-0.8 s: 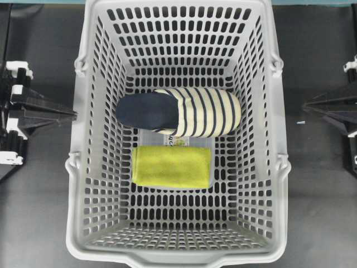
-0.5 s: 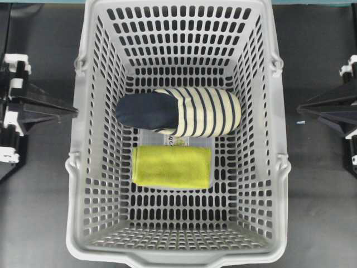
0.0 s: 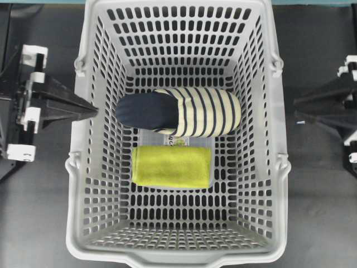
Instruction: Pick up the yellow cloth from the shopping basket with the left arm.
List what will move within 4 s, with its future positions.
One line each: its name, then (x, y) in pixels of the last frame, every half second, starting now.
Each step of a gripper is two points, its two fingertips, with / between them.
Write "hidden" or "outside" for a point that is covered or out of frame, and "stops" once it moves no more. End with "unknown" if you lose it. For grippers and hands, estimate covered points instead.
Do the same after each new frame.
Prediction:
yellow cloth: (171, 166) (171, 166) (171, 166) (171, 166) (171, 167) (174, 165) (179, 155) (181, 146) (181, 145)
robot's left gripper: (109, 107)/(109, 111) (139, 103)/(135, 144) (185, 130)/(182, 175) (188, 146)/(184, 186) (179, 151)/(176, 187) (182, 162)/(181, 171) (195, 143)/(194, 156) (193, 136)/(192, 149) (190, 136)/(190, 149)
robot's right gripper: (307, 114)/(306, 94) (309, 124)/(306, 80) (309, 123)/(307, 78) (312, 120)/(310, 76) (319, 112)/(317, 69) stops

